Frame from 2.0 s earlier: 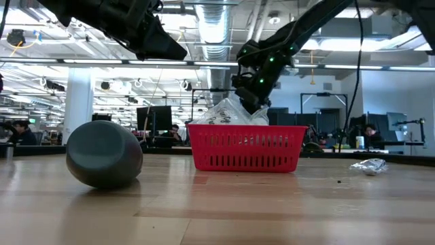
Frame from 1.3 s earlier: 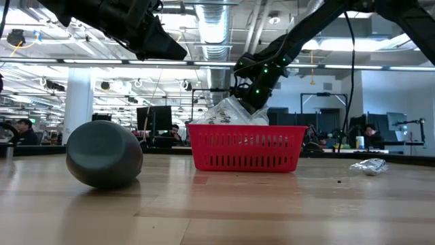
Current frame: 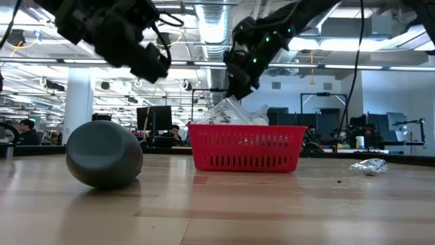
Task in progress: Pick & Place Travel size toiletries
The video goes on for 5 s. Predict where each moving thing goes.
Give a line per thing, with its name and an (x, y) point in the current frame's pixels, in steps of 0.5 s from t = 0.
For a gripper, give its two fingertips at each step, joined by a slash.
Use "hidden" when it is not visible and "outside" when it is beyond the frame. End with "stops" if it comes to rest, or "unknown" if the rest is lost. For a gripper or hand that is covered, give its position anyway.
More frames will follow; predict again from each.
dark gray bottle: (105, 154) (105, 154) (105, 154) (105, 154) (105, 154) (105, 154) (109, 155) (114, 156) (115, 157) (107, 153) (126, 131)
robot's left gripper: (166, 75)/(157, 68) (148, 100)/(121, 88) (151, 83)/(111, 70) (156, 106)/(114, 101) (146, 103)/(98, 102) (150, 120)/(99, 121) (139, 150)/(79, 151) (139, 175)/(77, 175) (148, 167)/(81, 166) (138, 183)/(74, 186) (144, 160)/(89, 160)
robot's right gripper: (224, 103)/(228, 103) (229, 99)/(232, 100) (229, 99)/(232, 101) (229, 100)/(233, 101) (234, 103)/(237, 104) (235, 104)/(238, 105) (238, 105)/(240, 106) stops

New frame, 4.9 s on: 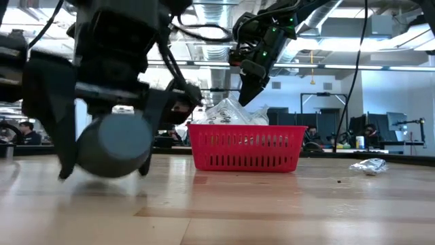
dark gray bottle: (113, 146) (177, 71) (225, 75) (243, 99) (245, 103) hidden hidden hidden hidden hidden hidden
robot's left gripper: (138, 175)/(79, 177) (199, 94)/(176, 92) (241, 83)/(236, 79) (259, 109)/(260, 107) (259, 111)/(262, 109) (259, 108)/(262, 106) (250, 92)/(252, 87) (247, 94)/(248, 88) (247, 92)/(248, 84) (249, 90)/(249, 82) (249, 89)/(251, 81)
robot's right gripper: (238, 105)/(240, 106) (239, 104)/(241, 105) (239, 64)/(241, 67) (246, 46)/(247, 50) (251, 50)/(252, 53) (257, 53)/(257, 57) (299, 78)/(296, 82) (350, 113)/(342, 115) (380, 143)/(368, 143) (392, 155)/(377, 154) (388, 155)/(371, 153)

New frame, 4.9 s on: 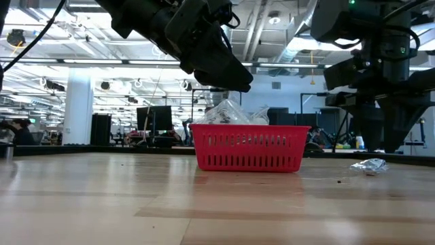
small clear plastic packet: (369, 167) (369, 167) (368, 163) (367, 157) (348, 130) (299, 96) (264, 80) (249, 88) (241, 104) (239, 109) hidden
robot's left gripper: (249, 89)/(251, 81) (250, 88)/(252, 79) (251, 87)/(253, 78) (251, 87)/(253, 78) (251, 87)/(253, 78) (246, 81)/(247, 73) (191, 75)/(191, 69) (168, 72)/(168, 65) stops
robot's right gripper: (388, 155)/(372, 153) (388, 167)/(369, 164) (388, 181)/(375, 179) (385, 174)/(380, 173) (361, 133)/(357, 133) (302, 88)/(300, 88) (262, 89)/(262, 89) (248, 102)/(248, 102) (232, 120)/(232, 120) (230, 122)/(230, 122) (227, 120)/(228, 120)

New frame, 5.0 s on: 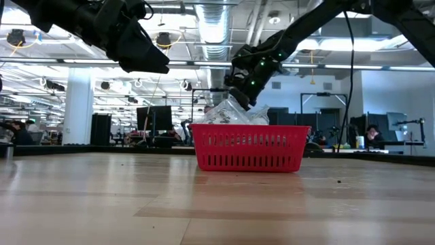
robot's left gripper: (169, 71)/(169, 63) (169, 71)/(169, 63) (169, 71)/(169, 63) (169, 71)/(169, 63) (169, 71)/(169, 63) (168, 72)/(169, 63) (164, 81)/(163, 74) (164, 79)/(164, 70) (166, 77)/(165, 68) (168, 72)/(168, 63) (169, 69)/(170, 59)
robot's right gripper: (227, 120)/(228, 120) (226, 126)/(228, 126) (234, 128)/(236, 129) (240, 112)/(241, 114) (257, 91)/(256, 96) (289, 77)/(284, 86) (318, 61)/(307, 70) (379, 85)/(363, 92) outside outside outside

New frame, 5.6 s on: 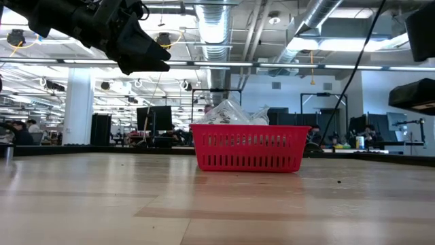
white item in clear wrapper: hidden hidden (421, 118) (322, 84) (271, 68) (262, 82) (254, 97) (245, 111) hidden hidden hidden
robot's right gripper: outside outside (433, 133)/(423, 133) (318, 92)/(314, 93) (266, 70)/(264, 71) (245, 88)/(244, 88) (234, 107)/(234, 107) (230, 122)/(230, 121) (224, 121)/(225, 121) (222, 120)/(224, 120) (216, 105)/(218, 108)

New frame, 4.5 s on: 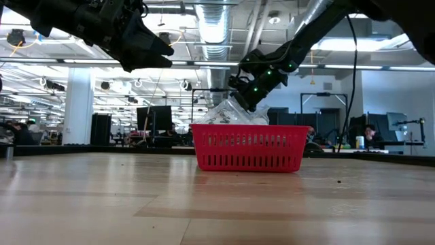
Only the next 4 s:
robot's left gripper: (172, 64)/(173, 53) (167, 64)/(169, 57) (138, 70)/(141, 63) (133, 77)/(134, 70) (123, 81)/(121, 74) (116, 76)/(112, 67) (109, 84)/(107, 76) (113, 81)/(110, 73) (114, 90)/(111, 84)
robot's right gripper: (222, 120)/(224, 120) (216, 105)/(218, 108) (213, 78)/(213, 82) (249, 60)/(250, 64) (287, 58)/(286, 64) (308, 59)/(306, 64) (331, 44)/(327, 49) (336, 54)/(335, 57) (336, 64)/(335, 68)

